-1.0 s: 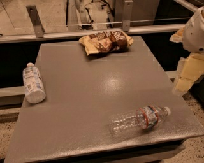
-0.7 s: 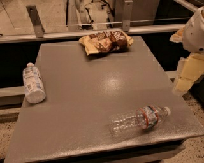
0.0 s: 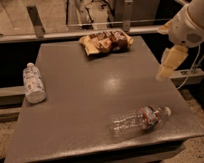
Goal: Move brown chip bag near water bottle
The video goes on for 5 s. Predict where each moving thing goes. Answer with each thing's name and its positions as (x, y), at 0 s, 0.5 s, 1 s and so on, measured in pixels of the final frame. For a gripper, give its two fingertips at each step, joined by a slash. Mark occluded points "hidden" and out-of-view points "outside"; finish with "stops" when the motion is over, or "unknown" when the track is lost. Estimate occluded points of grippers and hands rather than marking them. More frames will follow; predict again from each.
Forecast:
robot gripper: (159, 79)/(158, 31) (139, 62)/(142, 21) (124, 52)/(129, 15) (120, 52)/(126, 19) (116, 52)/(123, 22) (114, 53)/(121, 26) (114, 50)/(118, 33) (117, 44)/(117, 37) (120, 37)/(120, 33) (121, 34)/(121, 29) (123, 36)/(123, 31)

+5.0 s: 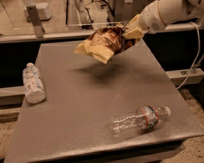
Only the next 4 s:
brown chip bag: (108, 43) (109, 56) (106, 69) (105, 76) (108, 81) (109, 82) (110, 83) (112, 83) (113, 82)
robot gripper: (123, 36)/(123, 31) (125, 46)/(125, 41) (124, 58)/(123, 53) (124, 64)/(123, 59) (126, 69)/(125, 64) (128, 72)/(127, 66) (130, 74)/(129, 68) (134, 87)/(133, 56) (140, 94)/(139, 48)

